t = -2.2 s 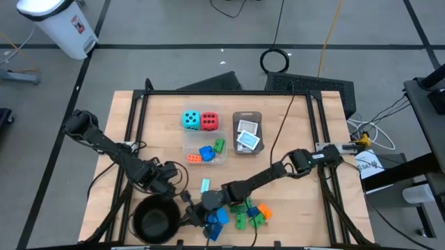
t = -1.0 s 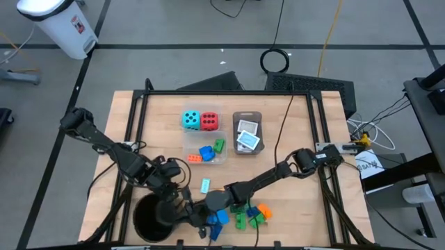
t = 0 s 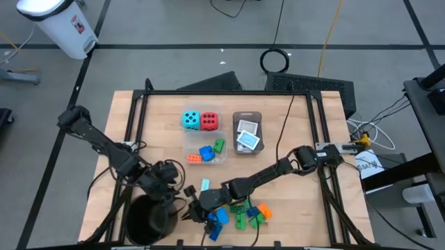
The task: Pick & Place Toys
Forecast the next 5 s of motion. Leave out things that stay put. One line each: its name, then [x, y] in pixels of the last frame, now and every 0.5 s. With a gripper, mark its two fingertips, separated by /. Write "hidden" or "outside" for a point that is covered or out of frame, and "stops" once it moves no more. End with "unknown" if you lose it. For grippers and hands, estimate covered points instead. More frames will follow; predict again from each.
black bucket: [151, 219] [157, 219] [162, 219] [167, 219] [167, 219] [166, 220] [161, 224] [156, 227] [155, 225] [157, 222] [153, 228]
red block: hidden hidden hidden [152, 185] [152, 185] hidden hidden hidden hidden [161, 183] hidden
robot's left gripper: [176, 184]/[180, 194] [183, 184]/[187, 194] [194, 183]/[197, 194] [198, 187]/[198, 188] [186, 180]/[186, 180] [197, 204]/[197, 204] [185, 208]/[185, 208] [168, 191]/[168, 192] [158, 189]/[159, 189] [155, 185]/[155, 185] [158, 181]/[158, 181]
robot's right gripper: [182, 218]/[182, 218] [186, 223]/[186, 223] [194, 222]/[194, 222] [219, 219]/[219, 219] [235, 200]/[235, 200] [241, 197]/[241, 197] [241, 197]/[241, 197] [260, 189]/[260, 189] [272, 174]/[272, 174] stops

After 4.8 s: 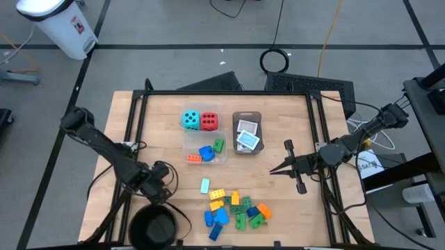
red block: hidden [161, 183] [168, 177] [176, 176] [177, 177] [178, 177] [186, 180] [195, 146] [195, 142] [193, 145] [193, 147]
robot's left gripper: [161, 184]/[161, 185] [148, 181]/[148, 181] [166, 178]/[167, 178] [179, 176]/[181, 181] [172, 168]/[178, 182] [174, 174]/[177, 182] [184, 178]/[186, 185] [194, 142]/[197, 148] [195, 134]/[204, 147] [200, 146]/[202, 158] [177, 145]/[177, 156]
robot's right gripper: [270, 172]/[270, 172] [270, 172]/[270, 172] [270, 172]/[270, 172] [270, 172]/[270, 172] [270, 172]/[270, 172] [270, 172]/[270, 172] [270, 172]/[270, 172] [269, 173]/[269, 173] [268, 174]/[268, 174] [268, 174]/[268, 174] [268, 198]/[268, 198]

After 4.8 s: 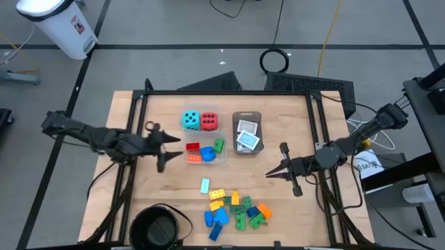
orange block: [264, 211] [264, 211] [264, 211] [264, 211] [261, 207] [247, 180] [241, 168] [241, 166] [241, 165] [237, 158] [221, 149]
robot's left gripper: [182, 140]/[184, 152] [174, 145]/[173, 157] [174, 144]/[173, 156] [174, 144]/[173, 156] [174, 143]/[173, 154] [168, 127]/[167, 137] [191, 134]/[189, 146] [231, 146]/[227, 161] [245, 159]/[240, 172] [244, 161]/[242, 166] [223, 143]/[224, 149]
robot's right gripper: [266, 176]/[266, 176] [266, 219]/[261, 213] [268, 220]/[262, 208] [268, 218]/[266, 213] [266, 211]/[264, 208] [251, 181]/[250, 177] [247, 171]/[246, 166] [248, 169]/[247, 164] [249, 172]/[248, 168] [248, 170]/[247, 165] [253, 153]/[255, 142]

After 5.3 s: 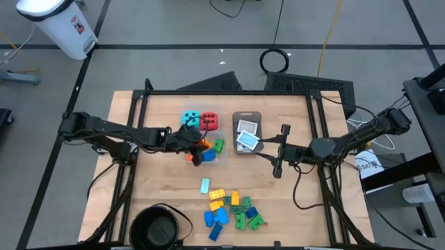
orange block: [204, 144] [201, 146] [197, 148] stops
small dark blue block: [251, 212] [251, 212] [251, 212] [251, 212] hidden hidden [254, 212] [256, 210] [253, 201] [252, 194] [251, 193]
small green block: [247, 203] [247, 203] [247, 203] [247, 203] [247, 202] [247, 202] hidden [253, 201] [252, 191] [252, 185] [250, 185]
small dark green square block: [227, 200] [227, 200] [227, 200] [227, 199] [228, 198] [228, 197] [230, 174] [231, 169] stops
yellow studded brick: [217, 194] [217, 194] [217, 194] [217, 193] [217, 192] [216, 191] [215, 183] stops
yellow block: [217, 205] [217, 205] [217, 205] [217, 204] [215, 203] [214, 201] [212, 193] stops
yellow stepped block: [235, 198] [235, 198] [235, 198] [235, 198] [235, 198] [235, 198] [241, 194] stops
large blue block: [221, 216] [221, 216] [221, 216] [221, 215] [221, 211] [221, 208] [229, 188] [230, 185] stops
blue brick: [216, 232] [216, 232] [216, 232] [215, 231] [215, 227] [215, 224] [220, 206] stops
green arch block: [256, 222] [256, 222] [256, 222] [256, 222] [256, 222] [256, 222] [256, 222] [256, 222] [251, 214] [248, 209] [247, 209]
robot's left gripper: [206, 142]/[209, 147] [198, 139]/[204, 150] [199, 141]/[201, 154] [193, 144]/[196, 155] stops
robot's right gripper: [256, 151]/[257, 141] [255, 148]/[257, 139] [255, 157]/[256, 147] [243, 206]/[241, 196] [220, 230]/[219, 227] [220, 220]/[220, 220] [226, 195]/[226, 195] [264, 230]/[264, 230] [250, 206]/[250, 206] [254, 197]/[252, 188] [254, 198]/[252, 181]

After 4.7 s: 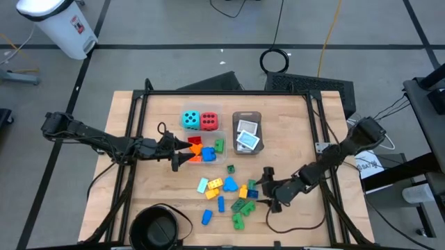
small dark blue block: [252, 194] [250, 193] [248, 192] [250, 190] [251, 189] [252, 191] [252, 195] [246, 183] [241, 156] [241, 149] [241, 149]
robot's left gripper: [193, 145]/[196, 155] [193, 145]/[196, 155] [193, 145]/[196, 155] [193, 145]/[196, 155] [193, 145]/[196, 155] [193, 145]/[196, 155] [194, 143]/[196, 153] [195, 137]/[197, 146] [221, 135]/[224, 146] [240, 144]/[243, 156] [242, 145]/[243, 148]
robot's right gripper: [256, 200]/[254, 185] [251, 199]/[249, 183] [249, 195]/[247, 180] [256, 192]/[255, 178] [255, 197]/[253, 183] [254, 195]/[252, 185] [255, 198]/[253, 193] [248, 190]/[247, 184] [242, 156]/[243, 151] stops

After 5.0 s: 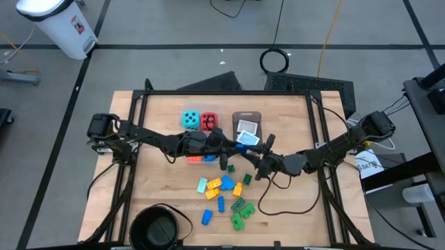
small dark blue block: [241, 149] [230, 149] [220, 150] [213, 150] [216, 152] [219, 154] stops
robot's left gripper: [242, 145]/[243, 148] [223, 143]/[224, 146] [209, 142]/[210, 144] [206, 137]/[210, 142] [204, 134]/[210, 139] stops
robot's right gripper: [242, 153]/[243, 148] [247, 157]/[249, 150] [246, 161]/[247, 154] [245, 161]/[246, 153] [246, 186]/[245, 174] [255, 187]/[254, 179] [248, 183]/[247, 176] [251, 185]/[250, 180] [242, 181]/[240, 171] [242, 183]/[241, 178] [243, 174]/[243, 173]

